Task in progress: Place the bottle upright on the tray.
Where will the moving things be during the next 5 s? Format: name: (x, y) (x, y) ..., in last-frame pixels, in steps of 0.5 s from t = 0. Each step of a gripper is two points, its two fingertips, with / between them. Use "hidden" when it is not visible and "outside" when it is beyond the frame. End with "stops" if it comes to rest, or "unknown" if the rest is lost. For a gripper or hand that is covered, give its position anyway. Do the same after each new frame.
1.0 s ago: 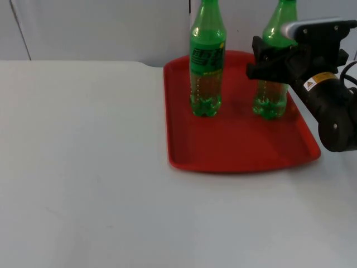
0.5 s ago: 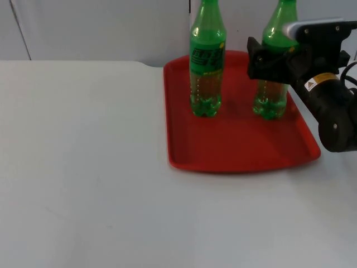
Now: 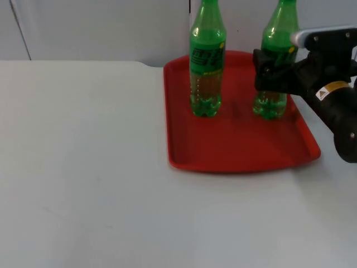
robot's right gripper: (263, 57)/(307, 51) (278, 83)/(324, 73) (295, 105)/(343, 91) (327, 94)/outside outside outside outside stops

